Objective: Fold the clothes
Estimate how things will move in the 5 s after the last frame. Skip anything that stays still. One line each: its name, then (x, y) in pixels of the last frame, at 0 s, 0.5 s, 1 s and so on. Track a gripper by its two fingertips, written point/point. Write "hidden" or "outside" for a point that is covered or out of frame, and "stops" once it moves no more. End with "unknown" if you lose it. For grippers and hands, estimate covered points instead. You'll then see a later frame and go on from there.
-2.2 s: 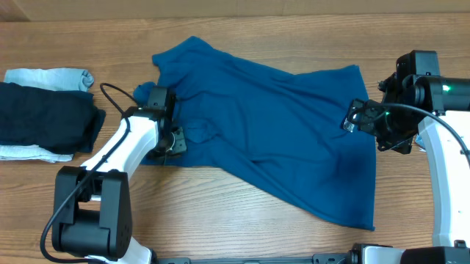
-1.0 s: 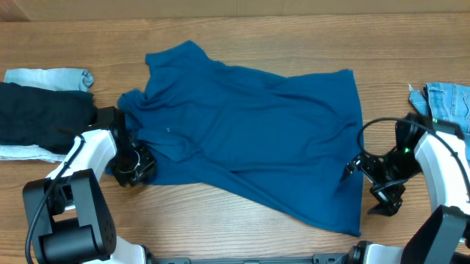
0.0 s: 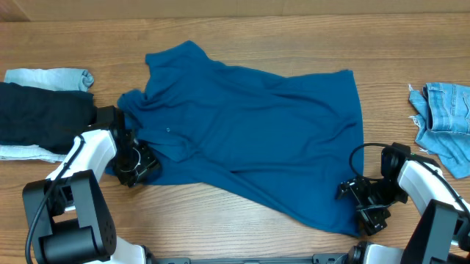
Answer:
blue t-shirt: (255, 133) (253, 132) (249, 129) (247, 126) (245, 123) (245, 122) stops
robot's left gripper: (146, 180)/(160, 169) (146, 180)/(160, 169) (146, 180)/(160, 169) (146, 181)/(160, 170) (146, 180)/(159, 170) (146, 179)/(160, 169) (146, 177)/(161, 167) (146, 177)/(161, 166) (146, 175)/(161, 166) (176, 154)/(193, 154) (160, 157)/(175, 155)
robot's right gripper: (338, 202)/(356, 232) (337, 208)/(343, 219) (332, 196)/(332, 197) (342, 168)/(342, 168) (346, 149)/(348, 152) (349, 116)/(357, 131) (344, 150)/(353, 162) (341, 147)/(341, 147) (345, 127)/(351, 136) (340, 150)/(349, 162) (349, 154)/(349, 154)

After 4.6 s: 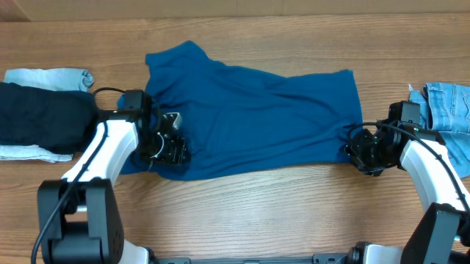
robot's left gripper: (173, 158)/(190, 158) (161, 154)/(179, 152) (178, 142)/(179, 142) (172, 137)/(173, 137) (165, 124)/(172, 122) (157, 112)/(172, 109) (176, 140)/(176, 140) (178, 111)/(178, 111) (162, 118)/(168, 117) (170, 110)/(170, 110) (157, 88)/(161, 87)
robot's right gripper: (341, 150)/(350, 161) (349, 154)/(349, 154) (350, 156)/(350, 156) (351, 158)/(351, 158) (369, 176)/(369, 176) (370, 173)/(373, 178) (363, 152)/(365, 154) (353, 148)/(354, 150) (351, 151)/(353, 153) (352, 153)/(354, 155) (351, 156)/(353, 158)

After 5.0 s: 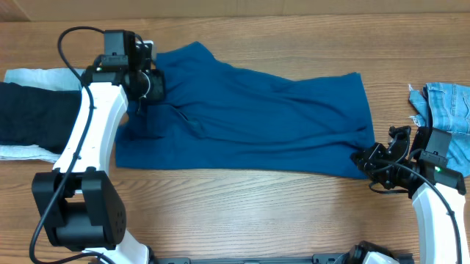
robot's left gripper: (157, 88)/(161, 87) (194, 115)/(194, 115) (168, 93)/(173, 93) (183, 128)/(187, 128) (188, 116)/(193, 116) (176, 104)/(183, 104) (101, 140)/(111, 134) (135, 170)/(144, 166) (146, 167)/(150, 164) (134, 149)/(134, 149) (136, 157)/(136, 157)
robot's right gripper: (351, 156)/(353, 158) (304, 160)/(306, 161) (242, 144)/(245, 143) (221, 160)/(223, 160) (227, 175)/(227, 175) (239, 151)/(240, 151) (352, 133)/(358, 139) (348, 163)/(351, 168) (349, 160)/(352, 164) (336, 157)/(338, 159) (343, 163)/(344, 165)

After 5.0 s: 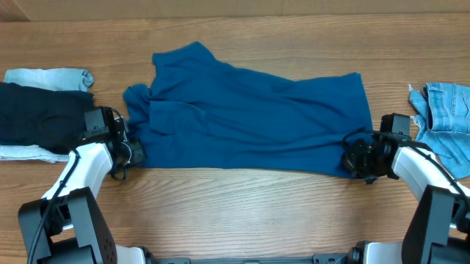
blue t-shirt: (248, 121) (269, 128) (269, 126) (269, 125) (260, 125) (247, 126) (246, 127) (245, 129) (245, 133) (245, 136) (245, 137)
robot's left gripper: (136, 157)/(136, 157) (135, 159)/(135, 159) (172, 148)/(173, 148) (171, 134)/(171, 134) (152, 140)/(152, 140) (137, 157)/(137, 157) (138, 162)/(140, 161) (138, 162)/(140, 161) (138, 163)/(140, 162) (123, 111)/(140, 105) (149, 82)/(166, 78)
robot's right gripper: (343, 163)/(344, 165) (379, 171)/(380, 173) (375, 171)/(377, 173) (372, 175)/(374, 176) (370, 168)/(374, 173) (369, 154)/(375, 160) (343, 156)/(345, 158) (331, 167)/(331, 167) (350, 174)/(351, 176) (364, 93)/(381, 106) (352, 82)/(371, 95)

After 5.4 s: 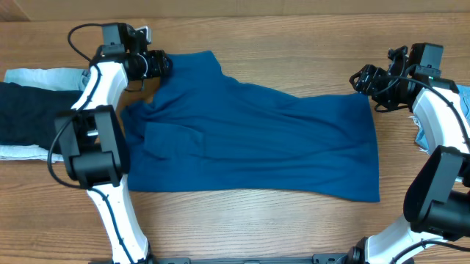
blue t-shirt: (245, 137) (245, 137) (241, 133) (245, 139) (247, 142) (248, 143) (248, 144) (249, 144) (250, 144) (251, 147) (252, 148)
robot's left gripper: (156, 66)/(171, 62) (165, 60)/(174, 58) (165, 31)/(165, 31) (180, 76)/(180, 76) (161, 104)/(177, 102) (175, 78)/(192, 79) (191, 92)/(192, 92) (188, 96)/(188, 96) (201, 102)/(201, 102) (189, 92)/(190, 92) (192, 130)/(202, 132)

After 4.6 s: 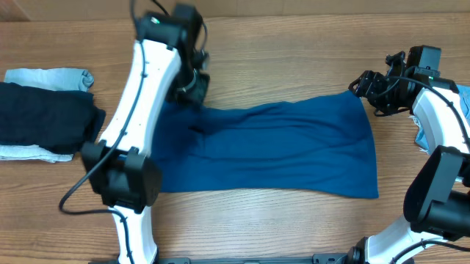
robot's left gripper: (192, 108)/(194, 108) (190, 129)/(203, 131) (186, 122)/(200, 125) (185, 123)/(200, 126) (185, 123)/(200, 126) (185, 123)/(199, 125) (182, 136)/(189, 136) (181, 141)/(189, 141) stops
robot's right gripper: (350, 87)/(368, 99) (350, 88)/(370, 100) (343, 87)/(360, 96) (340, 88)/(351, 96) (352, 86)/(352, 86) (367, 82)/(367, 82) (364, 88)/(366, 89) (361, 81)/(377, 89) (362, 85)/(371, 97) (364, 87)/(366, 90) (360, 85)/(370, 94)

